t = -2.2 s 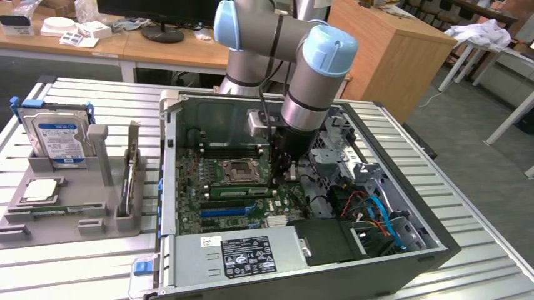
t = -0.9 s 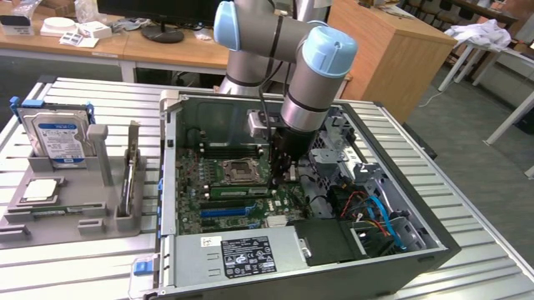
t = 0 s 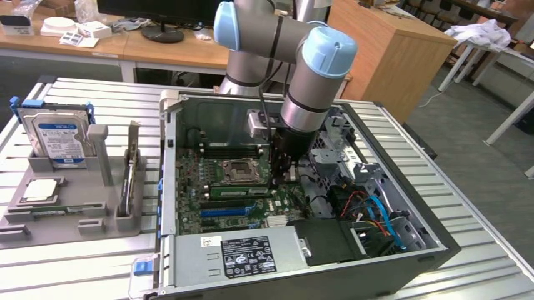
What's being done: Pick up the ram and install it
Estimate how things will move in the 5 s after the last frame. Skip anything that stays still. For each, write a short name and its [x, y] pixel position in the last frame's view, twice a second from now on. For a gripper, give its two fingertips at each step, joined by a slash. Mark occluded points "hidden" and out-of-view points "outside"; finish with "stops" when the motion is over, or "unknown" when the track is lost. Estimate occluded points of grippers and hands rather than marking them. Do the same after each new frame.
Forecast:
black robot gripper: [272, 188]/[271, 185] [273, 186]/[272, 183] [274, 183]/[273, 180] [275, 181]/[274, 177] [276, 178]/[275, 175] [273, 179]/[272, 175] [268, 179]/[267, 176] [260, 180]/[259, 176] [251, 180]/[251, 177] [243, 181]/[243, 177] [236, 181]/[236, 178]

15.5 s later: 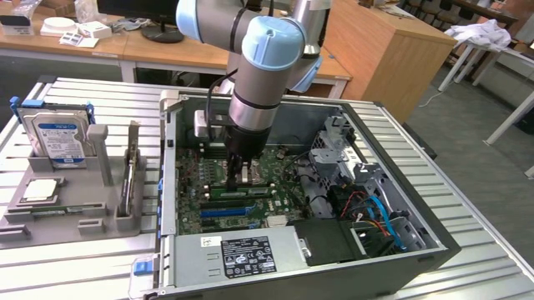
black robot gripper: [231, 191]/[231, 187] [231, 191]/[231, 188] [231, 192]/[231, 188] [231, 192]/[231, 188] [231, 192]/[231, 188] [231, 190]/[231, 187] [231, 188]/[231, 185] [232, 185]/[232, 182] [233, 181]/[233, 178] [234, 178]/[234, 175] [235, 174]/[235, 171]

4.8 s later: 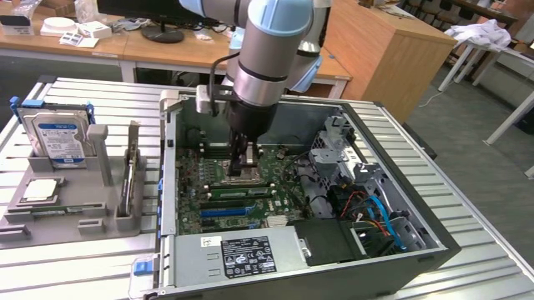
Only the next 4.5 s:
black robot gripper: [234, 176]/[234, 172] [235, 172]/[235, 168] [236, 167]/[236, 164] [237, 163]/[237, 160] [238, 161]/[238, 157] [239, 158]/[239, 154] [239, 155]/[239, 152] [240, 152]/[240, 149] stops

